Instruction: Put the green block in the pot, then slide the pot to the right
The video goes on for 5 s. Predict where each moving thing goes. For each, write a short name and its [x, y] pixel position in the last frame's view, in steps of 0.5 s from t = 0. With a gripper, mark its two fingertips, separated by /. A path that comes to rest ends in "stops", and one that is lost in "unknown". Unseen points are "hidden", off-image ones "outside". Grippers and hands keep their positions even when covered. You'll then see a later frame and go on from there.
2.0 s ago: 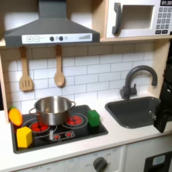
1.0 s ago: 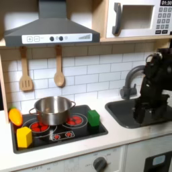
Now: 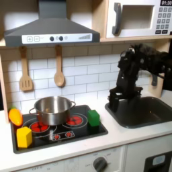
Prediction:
green block: [94, 118] [94, 118] [94, 118] [94, 118] [94, 118] [94, 118] [94, 118] [94, 118] [94, 118] [95, 119] [94, 114]
gripper: [114, 111]/[128, 108] [106, 107]/[120, 105] [98, 104]/[111, 102] [93, 107]/[105, 105] [89, 111]/[101, 109] [87, 114]/[99, 111] [86, 117]/[98, 114] [85, 119]/[97, 116] [85, 120]/[97, 118] [87, 123]/[97, 120] [90, 123]/[96, 121]

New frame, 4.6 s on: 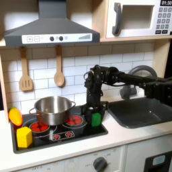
green block: [96, 119] [94, 112] [92, 106] [90, 99] [82, 94] [72, 91] [65, 93] [61, 95] [54, 103] [49, 111] [48, 113]
gripper: [88, 122]/[96, 121] [90, 123]/[97, 121] [90, 117]/[96, 115] [85, 104]/[92, 103] [76, 95]/[82, 94] [64, 93]/[70, 92] [57, 94]/[64, 93] [52, 99]/[58, 98] [50, 98]/[57, 98] [45, 99]/[58, 98] [46, 102]/[59, 101]

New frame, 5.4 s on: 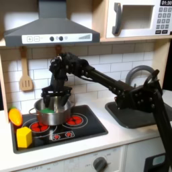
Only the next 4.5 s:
green block: [48, 113] [48, 113] [48, 113] [51, 113] [56, 113] [61, 113] [66, 113] [71, 114] [73, 114] [74, 113]
steel pot: [53, 111] [53, 111] [54, 111] [58, 111] [63, 111] [68, 112] [73, 112] [77, 112] [80, 112] [80, 112]
gripper: [46, 105]/[59, 103] [47, 108]/[60, 107] [50, 112]/[63, 110] [53, 113]/[66, 111] [59, 113]/[72, 111] [65, 112]/[78, 110] [71, 111]/[84, 110] [76, 112]/[89, 110] [78, 110]/[91, 109] [82, 105]/[95, 103]

